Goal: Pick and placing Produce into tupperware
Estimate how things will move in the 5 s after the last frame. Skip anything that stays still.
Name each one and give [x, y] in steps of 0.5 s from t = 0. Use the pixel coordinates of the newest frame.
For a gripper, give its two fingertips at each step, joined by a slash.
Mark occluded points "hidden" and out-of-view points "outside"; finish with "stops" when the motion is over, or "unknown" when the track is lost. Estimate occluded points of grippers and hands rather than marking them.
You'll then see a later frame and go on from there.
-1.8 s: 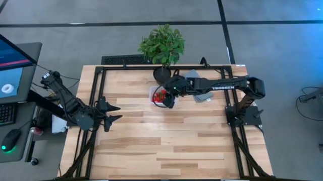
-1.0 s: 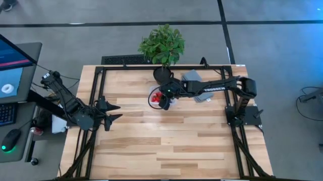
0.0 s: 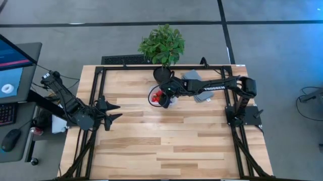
robot's left gripper: [121, 107]/[123, 114] [121, 107]/[123, 114] [121, 106]/[123, 113] [120, 105]/[122, 112] [114, 92]/[119, 98] [115, 98]/[119, 103] [122, 115]/[123, 123] [126, 116]/[124, 125] [123, 102]/[123, 111] [114, 96]/[114, 105] [109, 95]/[110, 103]
robot's right gripper: [160, 96]/[162, 91] [160, 96]/[163, 91] [159, 101]/[162, 94] [177, 107]/[179, 100] [184, 103]/[186, 95] [197, 108]/[196, 100] [197, 105]/[197, 97] [200, 107]/[199, 98] [213, 104]/[210, 96] [227, 100]/[224, 91] [227, 101]/[225, 92]

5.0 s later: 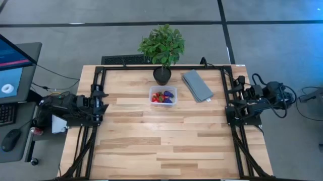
robot's left gripper: [109, 95]/[110, 103] [111, 94]/[112, 103] [111, 93]/[112, 102] [112, 93]/[112, 101] [112, 93]/[112, 102] [113, 94]/[113, 102] [114, 94]/[114, 103] [116, 94]/[116, 103] [121, 98]/[121, 106] [124, 99]/[124, 107] [126, 100]/[126, 108]
robot's right gripper: [227, 101]/[225, 92] [228, 101]/[226, 92] [226, 103]/[224, 94] [217, 103]/[215, 95] [212, 105]/[210, 97] [210, 106]/[208, 99] [208, 108]/[205, 101] [204, 109]/[202, 102] stops

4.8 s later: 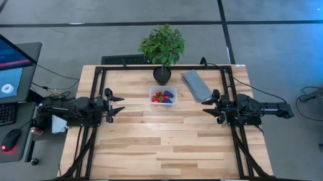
robot's left gripper: [125, 100]/[125, 107] [126, 102]/[126, 109] [127, 107]/[126, 114] [128, 107]/[128, 114] [124, 101]/[125, 109] [126, 105]/[126, 113] [126, 105]/[126, 113] [126, 103]/[126, 111] [126, 107]/[125, 115] stops

